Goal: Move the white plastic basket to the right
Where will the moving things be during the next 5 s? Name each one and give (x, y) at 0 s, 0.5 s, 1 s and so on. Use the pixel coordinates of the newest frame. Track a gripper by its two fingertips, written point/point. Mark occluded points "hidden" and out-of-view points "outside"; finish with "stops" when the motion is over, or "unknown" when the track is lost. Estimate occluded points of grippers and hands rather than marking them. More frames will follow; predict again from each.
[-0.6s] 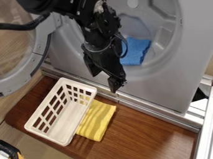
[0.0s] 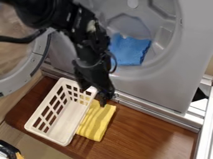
white plastic basket: (62, 112) (62, 112) (62, 112) (61, 111) (65, 109) (80, 107) (116, 111) (137, 129) (139, 132) stops
yellow cloth: (90, 117) (90, 117) (90, 117) (90, 117) (94, 119) (100, 121) stops
black robot gripper: (83, 90)/(103, 107) (73, 103)/(93, 117) (64, 116)/(83, 127) (69, 117)/(80, 125) (76, 114)/(83, 120) (92, 108)/(99, 114) (132, 117)/(140, 122) (153, 136)/(161, 140) (155, 138)/(166, 144) (151, 126)/(168, 136) (146, 115)/(169, 129)

